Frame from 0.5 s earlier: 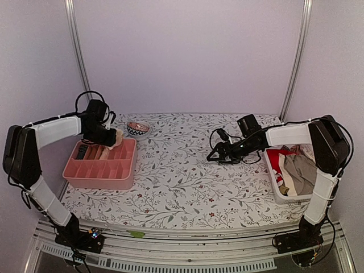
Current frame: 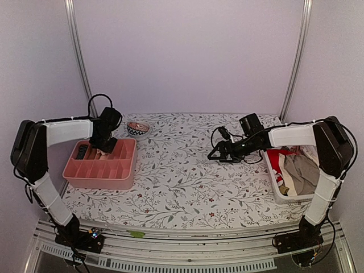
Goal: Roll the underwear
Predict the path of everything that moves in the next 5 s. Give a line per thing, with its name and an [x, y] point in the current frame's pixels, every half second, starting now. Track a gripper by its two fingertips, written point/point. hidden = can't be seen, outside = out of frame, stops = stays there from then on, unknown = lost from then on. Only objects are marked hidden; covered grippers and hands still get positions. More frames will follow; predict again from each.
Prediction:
cream rolled underwear: [105, 150] [108, 151] [111, 152] [114, 153] stops
robot's left gripper: [101, 145]/[105, 146] [107, 149]/[111, 151] [115, 155]/[119, 157] [118, 156]/[122, 157] [115, 157]/[121, 157] [110, 153]/[121, 154] [110, 153]/[118, 154] [111, 159]/[114, 160] [108, 152]/[115, 153] [99, 97]/[115, 103] [113, 133]/[126, 136]
robot's right gripper: [209, 157]/[220, 160] [211, 159]/[222, 162] [212, 162]/[223, 165] [212, 162]/[223, 165] [212, 161]/[223, 164] [212, 161]/[223, 164] [211, 161]/[223, 164] [211, 158]/[222, 162] [211, 151]/[223, 154] [224, 113]/[238, 114] [250, 135]/[264, 143]

